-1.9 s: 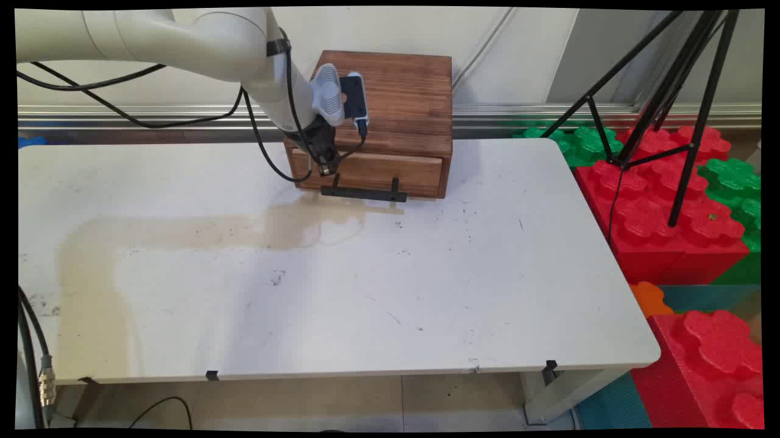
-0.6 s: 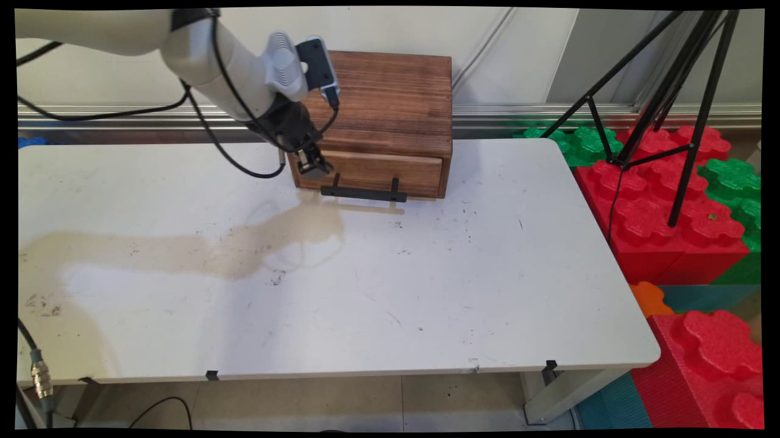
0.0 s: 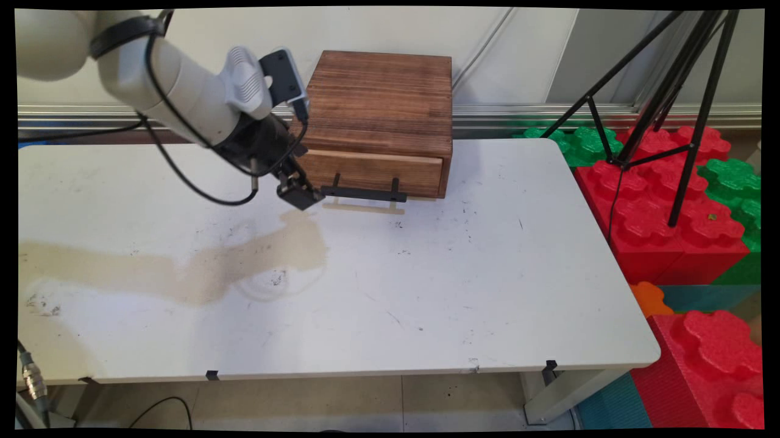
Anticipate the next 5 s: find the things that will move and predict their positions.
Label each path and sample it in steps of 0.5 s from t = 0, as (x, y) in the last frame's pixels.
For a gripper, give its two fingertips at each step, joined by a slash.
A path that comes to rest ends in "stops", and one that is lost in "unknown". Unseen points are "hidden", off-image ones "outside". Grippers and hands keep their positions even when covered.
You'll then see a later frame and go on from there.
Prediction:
black two-finger gripper: (324, 195)/(306, 153) (323, 219)/(305, 173) (316, 247)/(301, 198) (310, 261)/(298, 210) (309, 265)/(298, 214) (319, 251)/(306, 200) (338, 224)/(320, 175) (347, 209)/(329, 164) (350, 201)/(335, 161) (350, 199)/(339, 162) (350, 202)/(343, 167)

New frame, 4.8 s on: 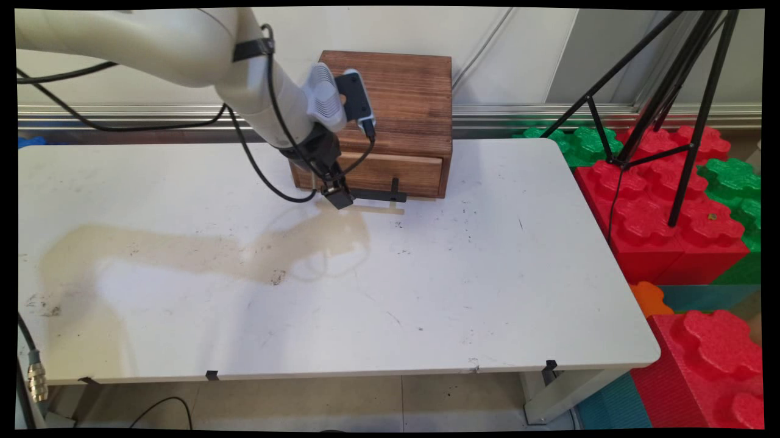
wooden drawer with black handle: (375, 131) (375, 131) (375, 131) (375, 131) (375, 135) (373, 140) (372, 147) (371, 157) (369, 166) (367, 175) (365, 186)
black two-finger gripper: (349, 200)/(341, 164) (353, 206)/(346, 171) (359, 213)/(352, 178) (366, 221)/(359, 187) (370, 228)/(362, 193) (370, 237)/(362, 201) (367, 246)/(360, 210) (362, 260)/(357, 223) (359, 274)/(354, 235) (356, 288)/(352, 248) (352, 302)/(349, 261)

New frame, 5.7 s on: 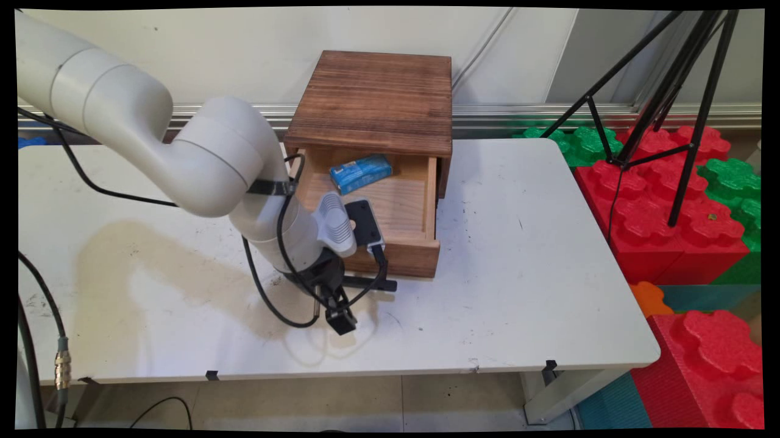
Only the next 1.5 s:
wooden drawer with black handle: (363, 200) (362, 209) (361, 213) (360, 217)
black two-finger gripper: (347, 322)/(346, 279) (344, 338)/(344, 291) (342, 346)/(343, 297) (341, 353)/(342, 303)

